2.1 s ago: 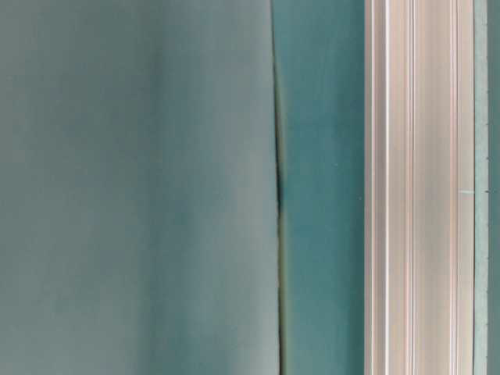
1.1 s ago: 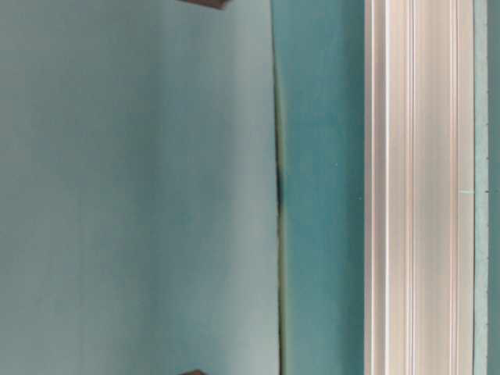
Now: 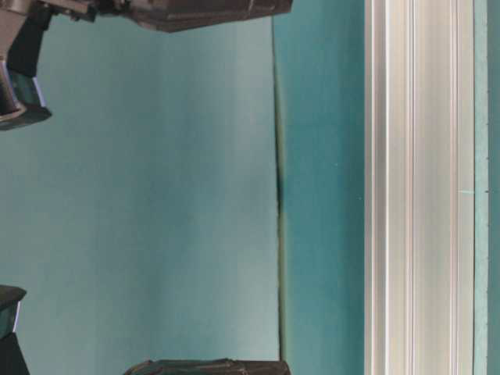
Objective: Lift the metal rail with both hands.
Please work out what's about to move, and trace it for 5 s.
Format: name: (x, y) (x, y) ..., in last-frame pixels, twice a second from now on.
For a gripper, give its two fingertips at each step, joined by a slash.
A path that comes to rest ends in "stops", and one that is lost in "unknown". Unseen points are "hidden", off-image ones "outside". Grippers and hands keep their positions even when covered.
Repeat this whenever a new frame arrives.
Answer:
silver metal rail: (420, 190) (420, 190) (420, 190) (420, 190) (420, 190) (420, 190) (419, 190) (419, 190) (378, 187) (319, 183) (250, 181)
left gripper: (288, 370)/(292, 373) (301, 373)/(316, 373) (340, 373)/(365, 373) (387, 370)/(408, 373) (423, 355)/(454, 373) (434, 352)/(471, 373) (445, 357)/(459, 370) (445, 357)/(459, 370) (404, 357)/(418, 370) (344, 357)/(357, 370) (268, 358)/(278, 371)
right gripper: (291, 3)/(293, 0) (299, 14)/(313, 0) (326, 12)/(348, 0) (368, 10)/(398, 0) (416, 20)/(449, 0) (434, 19)/(471, 0) (445, 14)/(463, 1) (445, 14)/(463, 1) (402, 7)/(418, 0) (342, 0)/(355, 0) (276, 1)/(287, 0)

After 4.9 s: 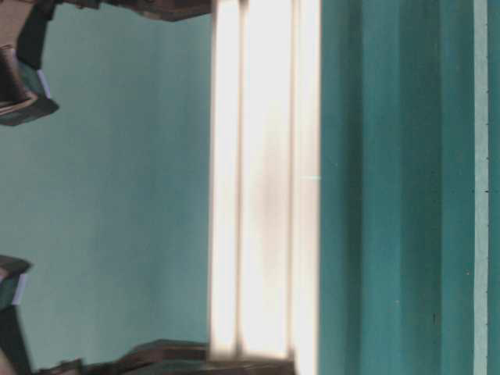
silver metal rail: (265, 180) (184, 186) (105, 182) (26, 177) (2, 184) hidden hidden hidden (166, 202) (269, 204) (345, 198)
left gripper: (284, 355)/(295, 370) (194, 367)/(202, 373) (116, 371)/(123, 373) (37, 373)/(44, 373) outside outside outside outside (191, 366)/(201, 373) (294, 361)/(306, 373) (368, 347)/(381, 361)
right gripper: (289, 0)/(300, 0) (217, 6)/(228, 0) outside outside outside outside outside outside (183, 20)/(191, 3) (278, 27)/(289, 14) (360, 27)/(373, 16)

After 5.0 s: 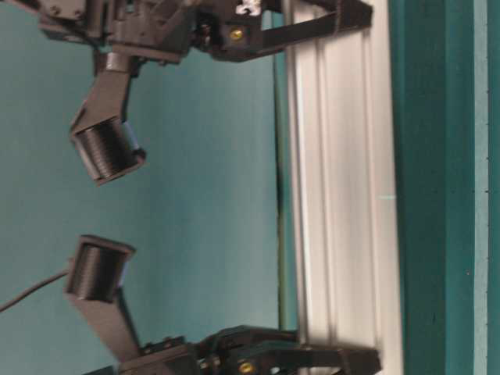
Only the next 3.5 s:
silver metal rail: (344, 198) (395, 191) (403, 189) (412, 188) (415, 190) stops
left gripper: (367, 347)/(380, 361) (418, 336)/(432, 349) (424, 336)/(438, 350) (430, 337)/(445, 352) (435, 341)/(449, 357) (439, 341)/(453, 355) (436, 343)/(477, 364) (434, 344)/(498, 372)
right gripper: (359, 27)/(372, 16) (414, 25)/(428, 12) (426, 24)/(440, 10) (437, 23)/(452, 9) (441, 23)/(455, 10) (442, 23)/(457, 11) (435, 33)/(462, 20) (430, 41)/(466, 27)

